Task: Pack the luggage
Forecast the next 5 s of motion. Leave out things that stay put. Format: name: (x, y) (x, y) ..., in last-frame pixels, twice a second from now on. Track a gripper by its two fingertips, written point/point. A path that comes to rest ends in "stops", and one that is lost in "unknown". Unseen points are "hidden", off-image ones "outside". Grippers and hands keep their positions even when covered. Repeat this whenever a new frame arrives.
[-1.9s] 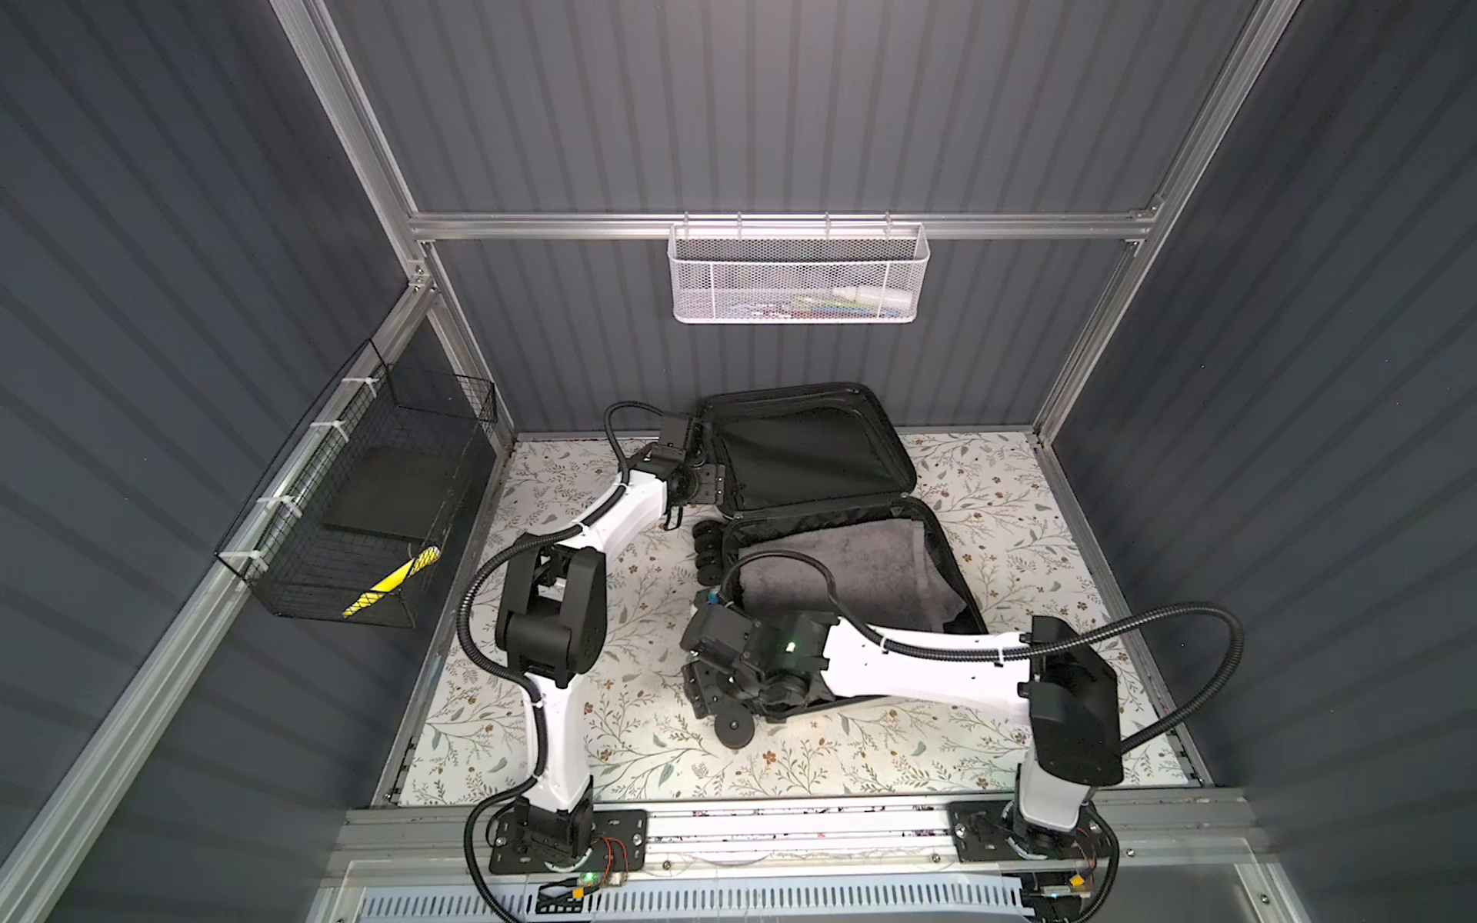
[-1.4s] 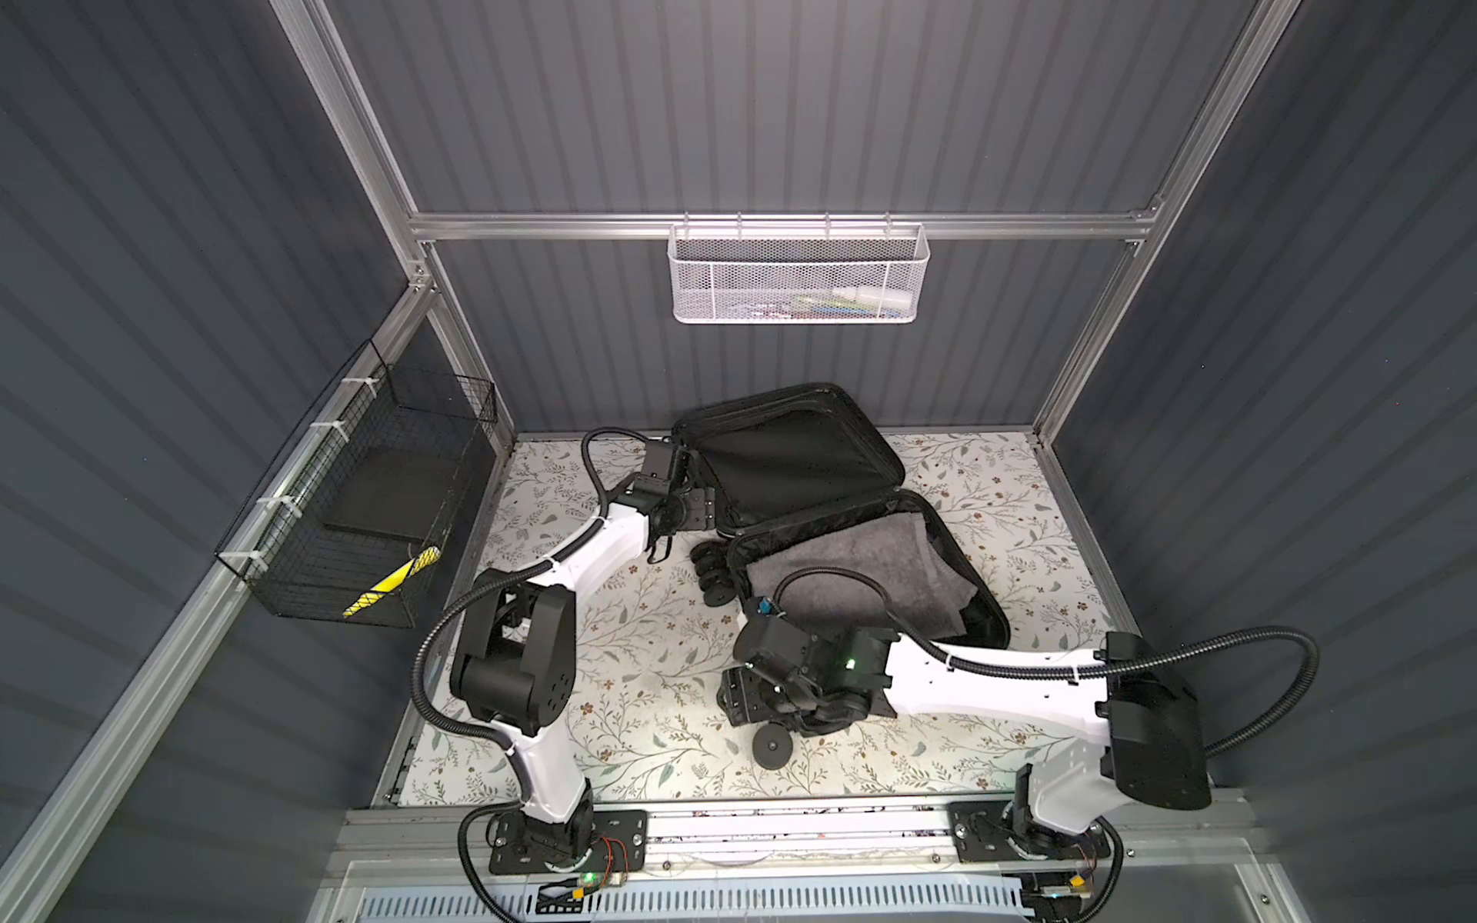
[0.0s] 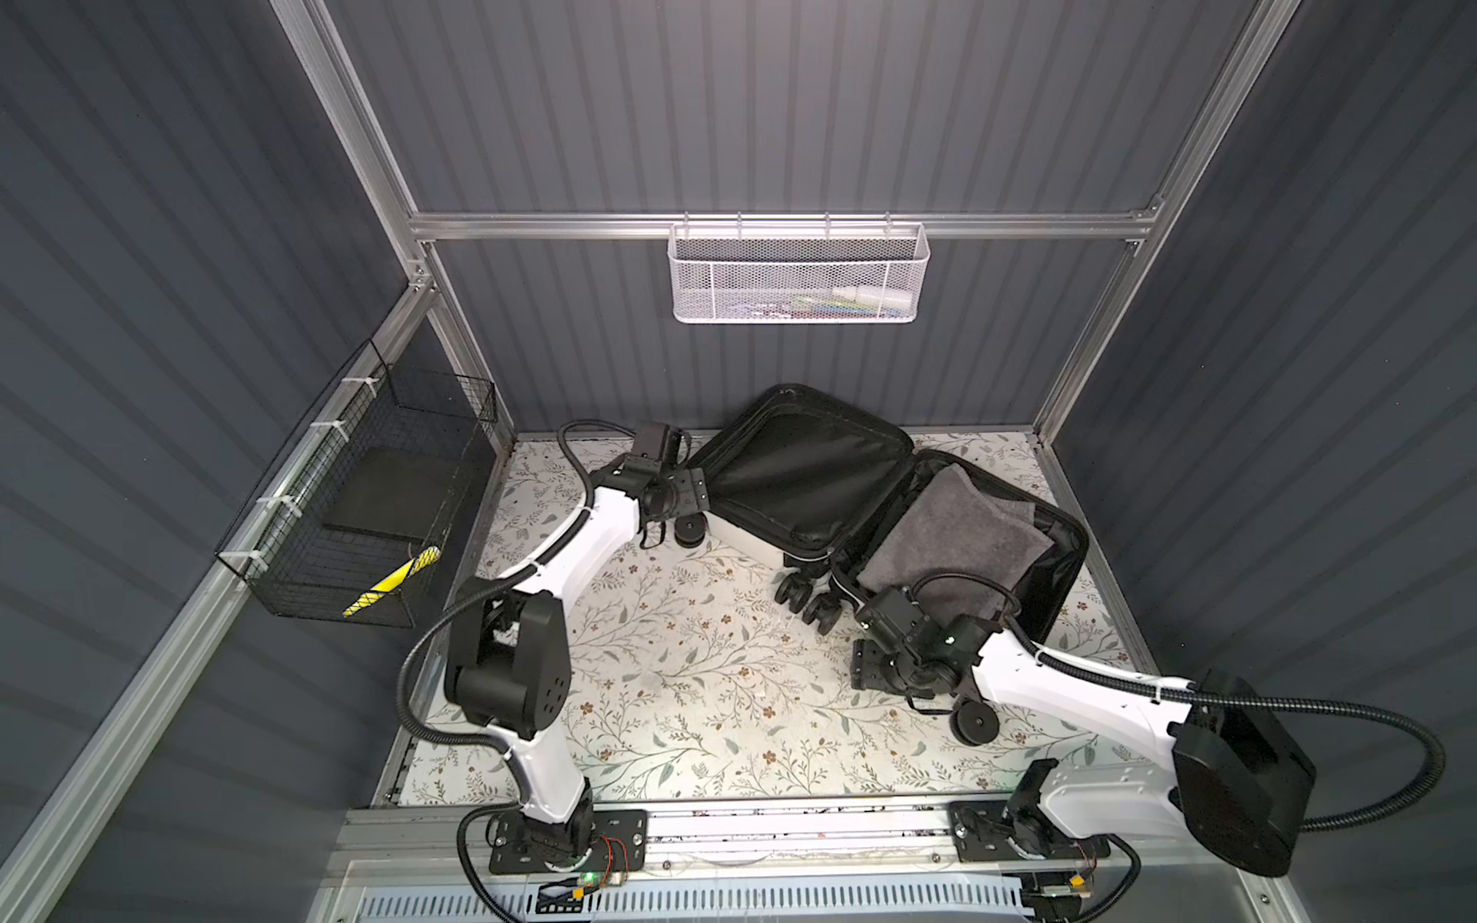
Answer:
white wheeled suitcase: (886, 531) (882, 535) (843, 543) (815, 545) (808, 545) (808, 545) (808, 545) (806, 544) (796, 540) stops
grey folded towel: (953, 545) (953, 546) (924, 547) (903, 539) (896, 534) (899, 537) (900, 538) (898, 537) (889, 535) stops
robot's left gripper: (649, 504)/(697, 492) (643, 505)/(691, 498) (593, 571)/(643, 552) (555, 623)/(606, 593) (546, 609)/(602, 577) (568, 572)/(627, 550) (567, 595)/(623, 569) (587, 602)/(619, 583) (589, 601)/(611, 588) (592, 593)/(599, 589) (585, 596)/(592, 592)
robot's right gripper: (853, 669)/(897, 676) (861, 671)/(910, 677) (866, 680)/(914, 685) (876, 664)/(923, 670) (880, 623)/(926, 627) (998, 552)/(1042, 585) (990, 581)/(1026, 615) (978, 576)/(1006, 603) (960, 577)/(987, 601) stops

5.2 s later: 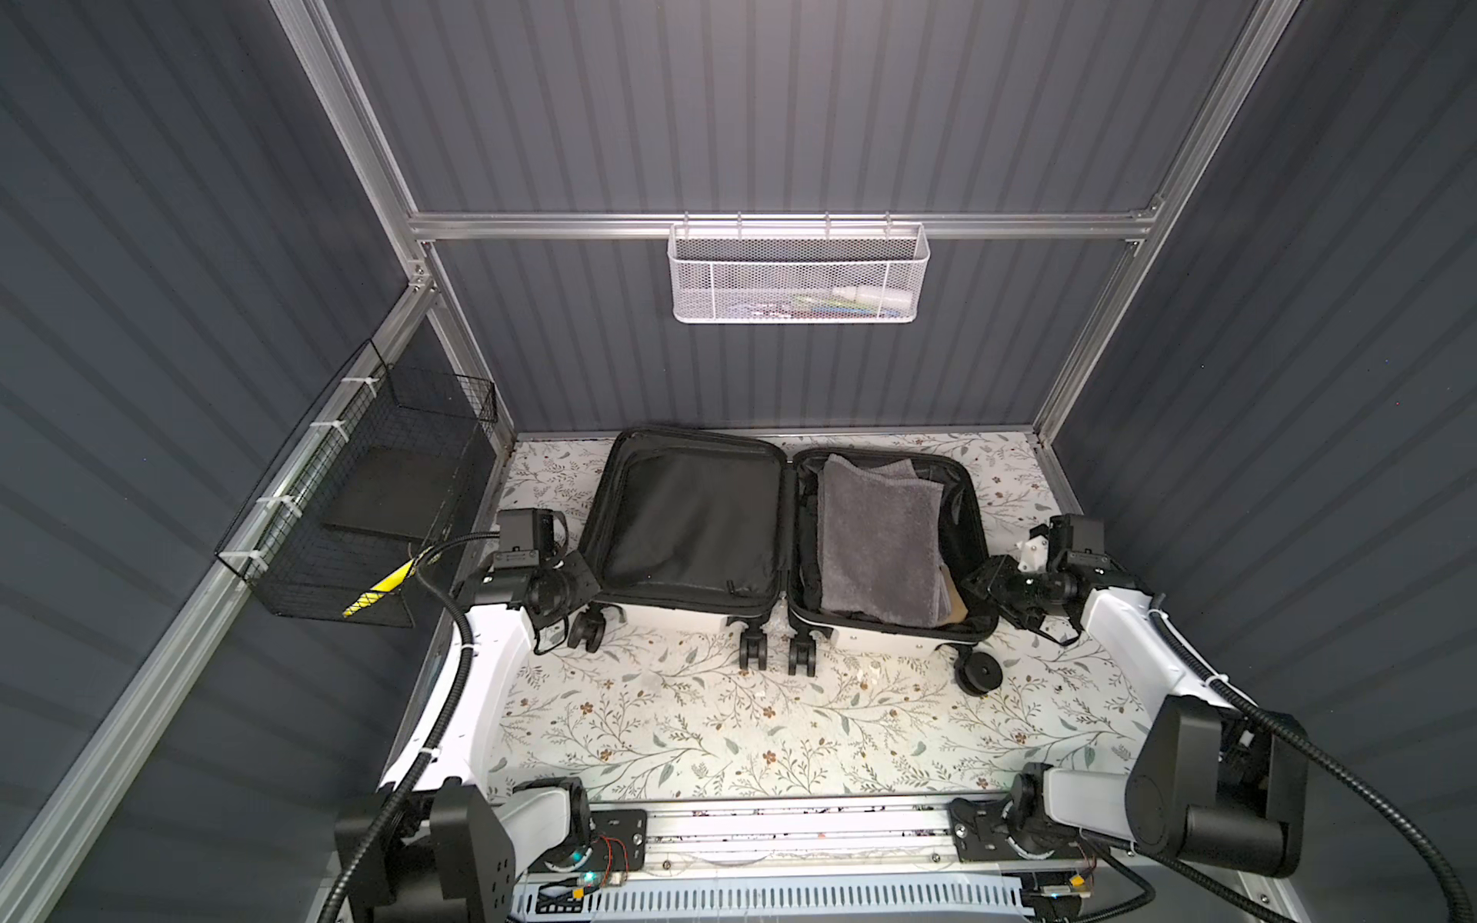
white wheeled suitcase: (785, 542) (775, 533) (764, 524) (745, 517) (722, 510) (695, 506) (672, 503) (655, 505) stops
grey folded towel: (882, 540) (875, 540) (863, 540) (838, 538) (810, 535) (777, 537) (734, 538) (718, 540) stops
robot's left gripper: (580, 589)/(587, 585) (574, 557)/(580, 553) (568, 538)/(574, 535) (557, 520)/(563, 516) (551, 495)/(557, 492) (550, 467)/(556, 464) (560, 450)/(564, 448) (568, 415)/(569, 415) (507, 418)/(560, 392) (450, 430)/(525, 398) (458, 439)/(533, 411)
robot's right gripper: (962, 581)/(984, 600) (973, 596)/(977, 600) (958, 597)/(962, 599) (933, 592)/(937, 594) (905, 590)/(909, 591) (873, 591)/(877, 592) (826, 590)/(829, 590) (808, 591)/(812, 591) stops

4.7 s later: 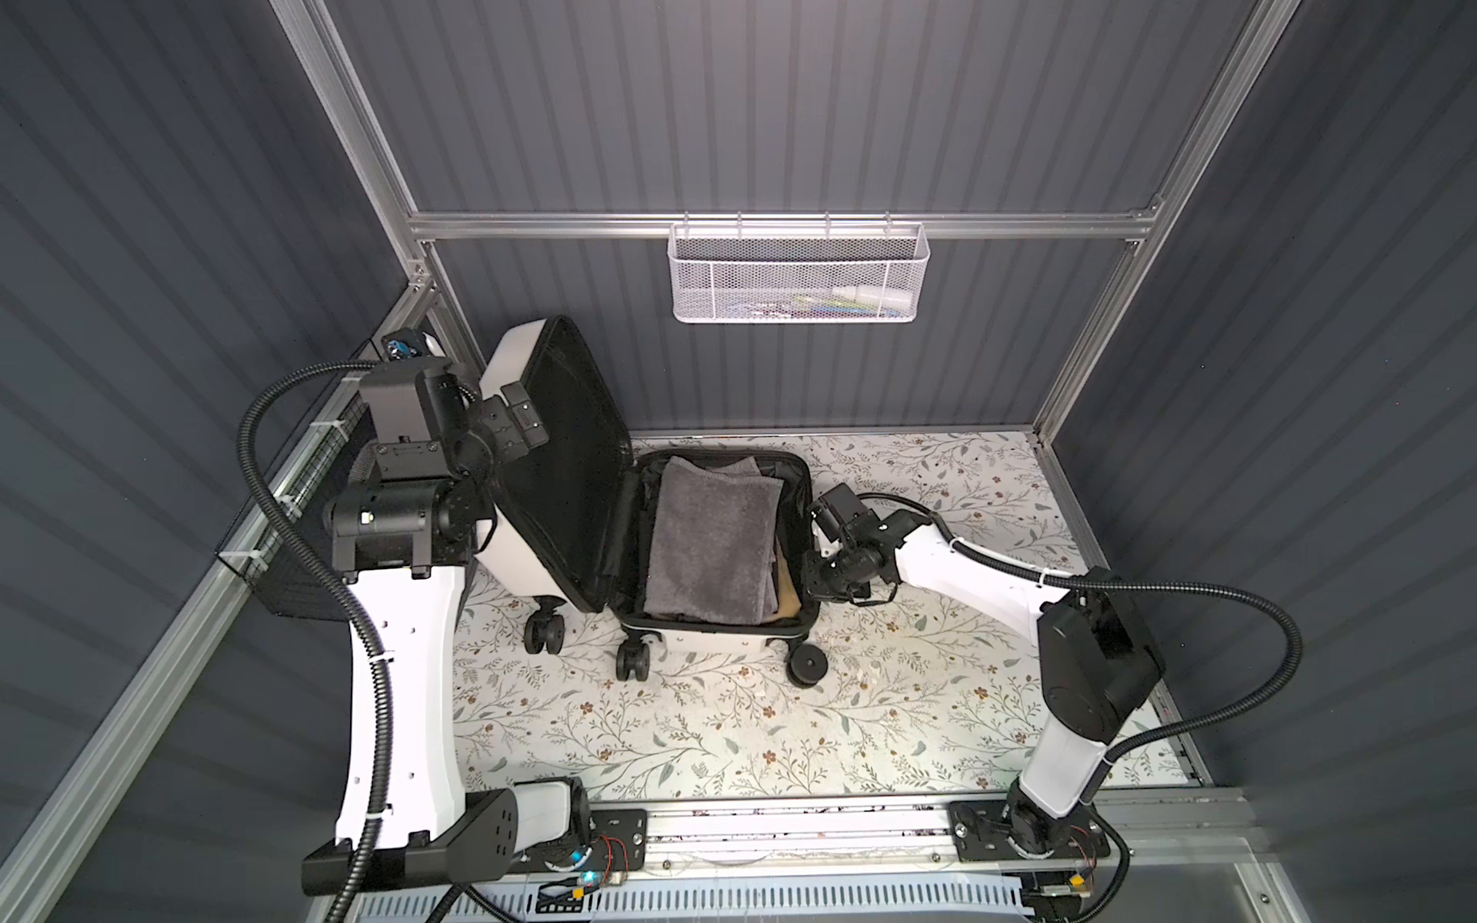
white wheeled suitcase: (651, 505) (651, 505) (655, 504) (659, 502) (666, 503) (682, 512) (693, 521) (696, 524) (698, 524) (735, 527) (769, 528)
robot's left gripper: (444, 433)/(521, 401) (471, 433)/(544, 407) (515, 411)/(573, 389) (564, 402)/(609, 383) (679, 425)/(721, 413) (715, 433)/(760, 423) (728, 411)/(779, 399) (623, 427)/(681, 408) (595, 491)/(650, 474) (624, 496)/(676, 479) (672, 500)/(720, 484)
robot's right gripper: (804, 593)/(808, 593) (802, 593)/(806, 593) (784, 591)/(788, 591) (784, 590)/(787, 591) (785, 560)/(816, 567) (861, 549)/(896, 568) (860, 549)/(894, 569) (865, 568)/(902, 585) (867, 578)/(903, 594) (871, 583)/(907, 597) (878, 588)/(915, 601)

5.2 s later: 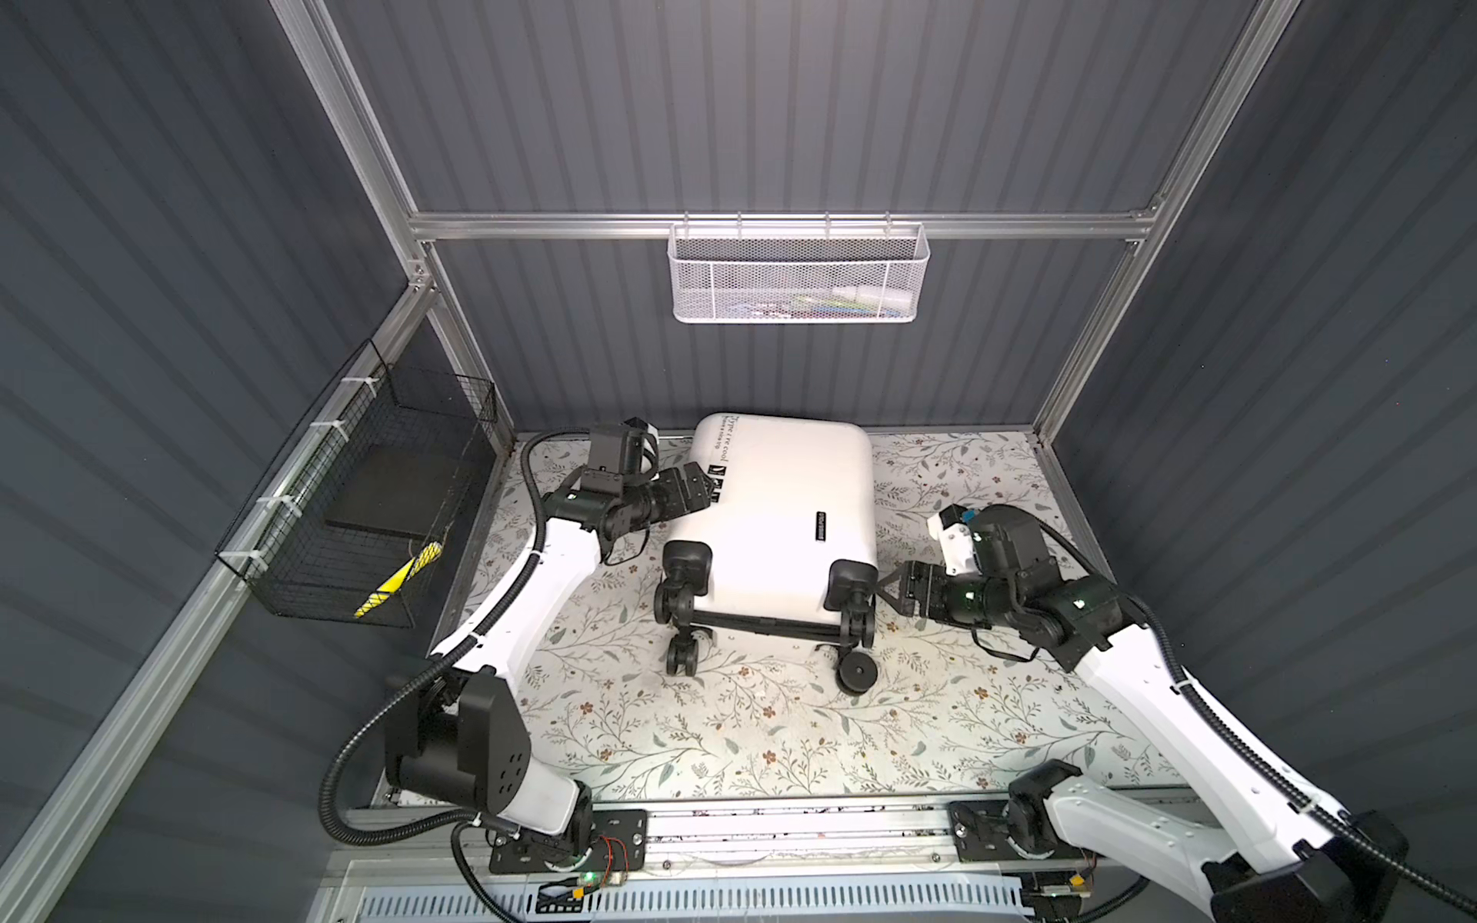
robot's left gripper: (662, 502)/(712, 485) (635, 517)/(690, 501) (621, 559)/(675, 541) (618, 570)/(672, 550) (619, 574)/(672, 553) (619, 577)/(671, 555) (623, 577)/(675, 556) (628, 595)/(679, 575) (643, 600)/(686, 577) (669, 572)/(707, 548) (707, 542)/(747, 521)
robot's right gripper: (877, 589)/(918, 599) (868, 609)/(922, 610) (859, 627)/(917, 627) (827, 629)/(882, 626) (830, 623)/(876, 622) (834, 626)/(868, 625) (860, 615)/(888, 614) (879, 617)/(906, 618) (877, 627)/(904, 630) (878, 624)/(904, 627) (883, 609)/(908, 613)

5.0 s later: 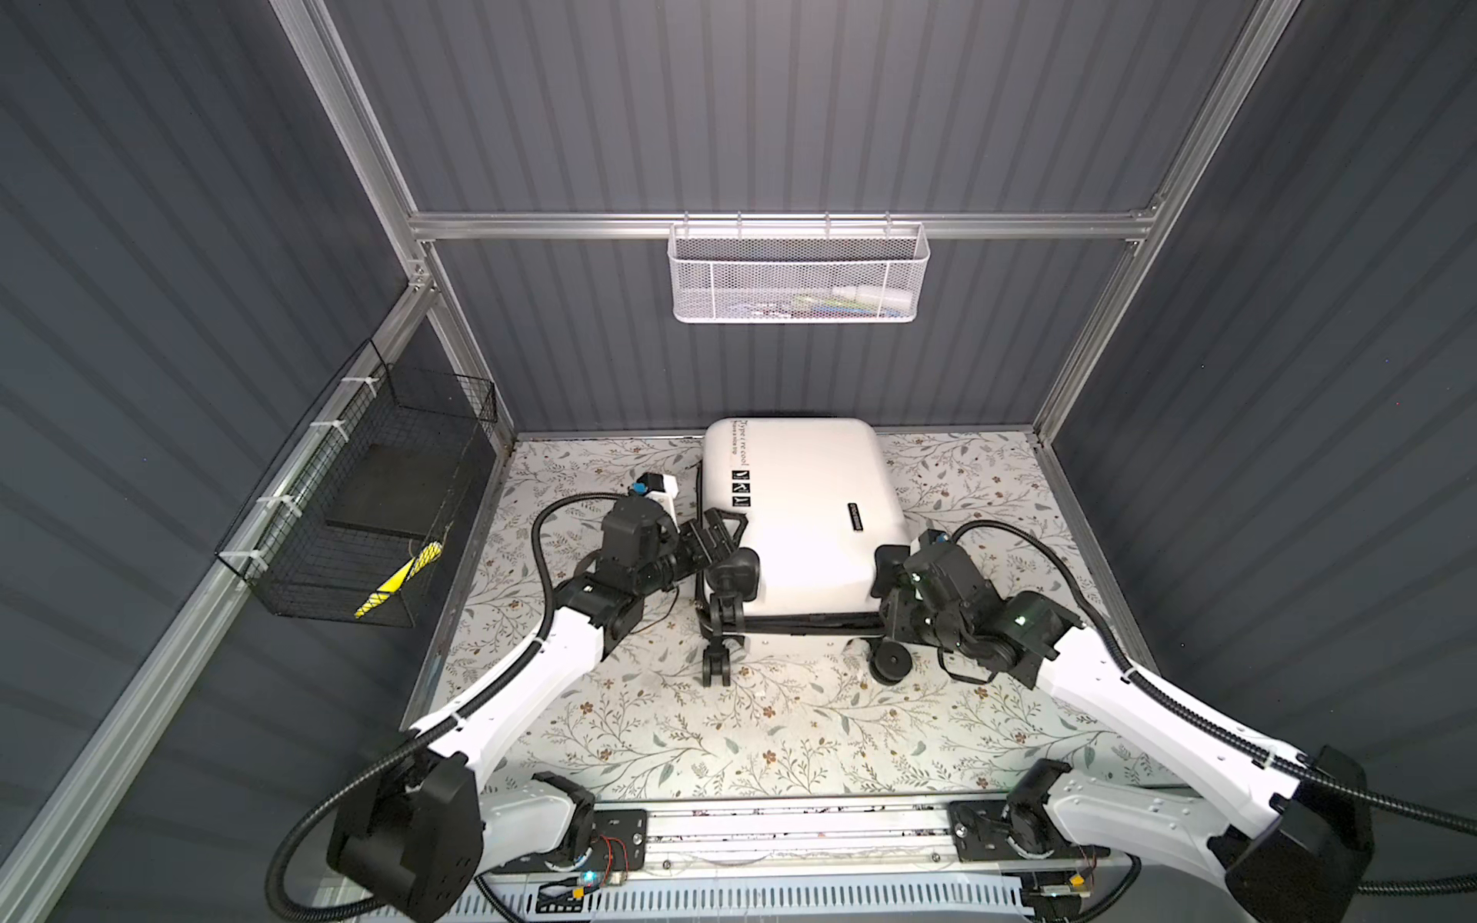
robot's left gripper: (706, 542)/(747, 521) (726, 512)/(771, 495) (646, 532)/(696, 515) (634, 606)/(685, 591) (643, 612)/(689, 607) (669, 590)/(704, 598) (688, 595)/(710, 604) (699, 598)/(714, 606) (706, 589)/(717, 596) stops

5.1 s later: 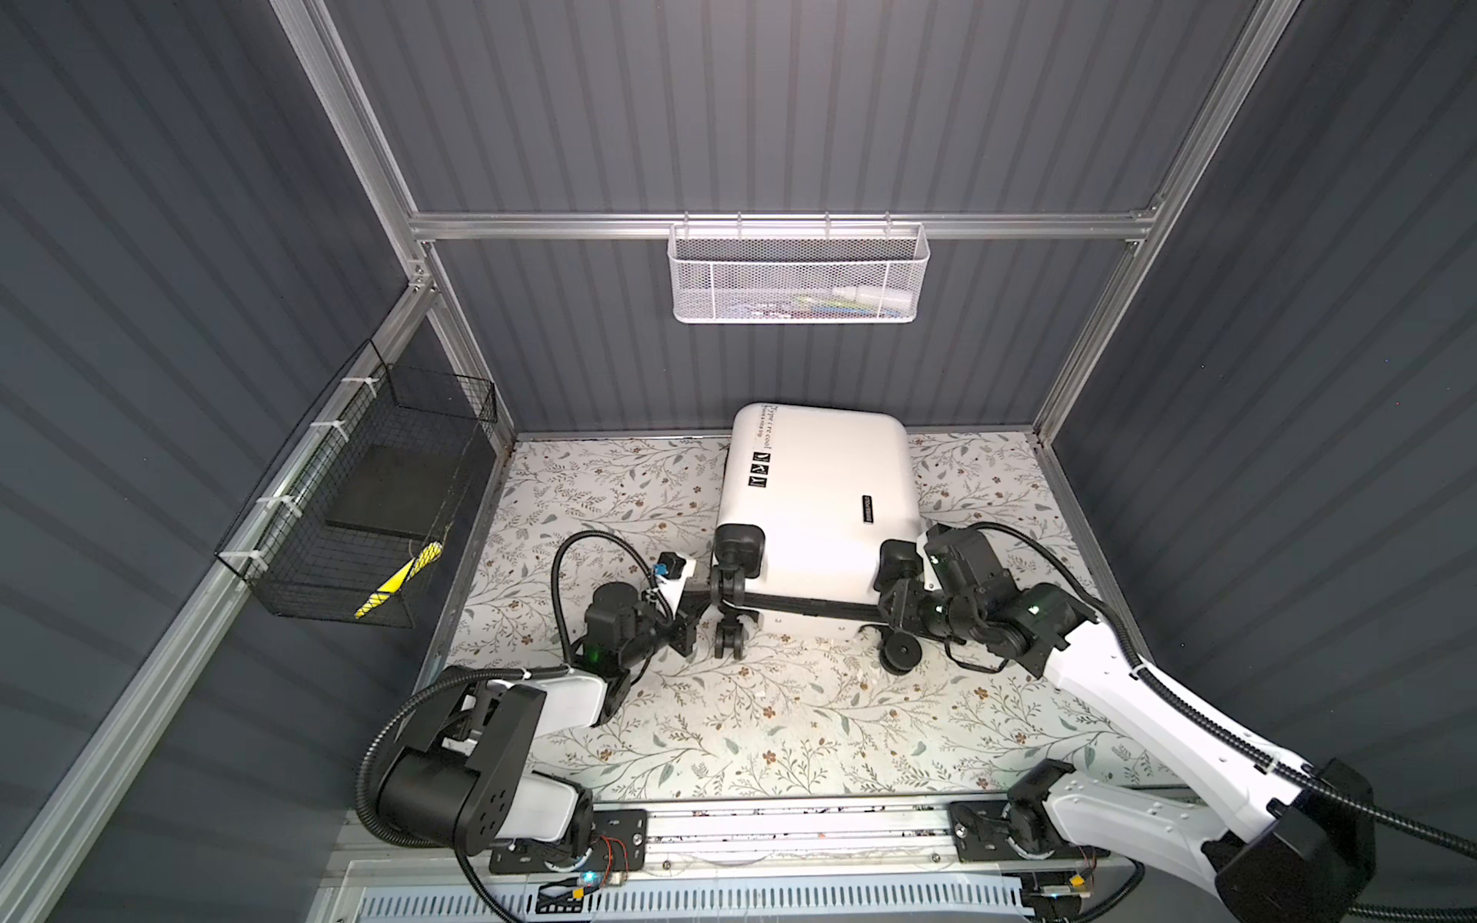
robot's left gripper: (712, 595)/(712, 595) (706, 601)/(707, 601) (715, 617)/(716, 617) (720, 626)/(721, 627) (745, 637)/(746, 638) (781, 640)/(782, 641) (817, 643)/(818, 644) (850, 645)/(851, 646) (883, 645)/(884, 646) (890, 651)/(891, 651) (892, 654)/(893, 656)
robot's right gripper: (880, 605)/(903, 612) (881, 605)/(904, 611) (887, 602)/(910, 608) (891, 601)/(914, 608) (887, 604)/(910, 611) (885, 604)/(908, 611) (887, 603)/(910, 610) (885, 605)/(908, 613) (884, 606)/(907, 613) (926, 551)/(956, 572) (963, 593)/(977, 614)

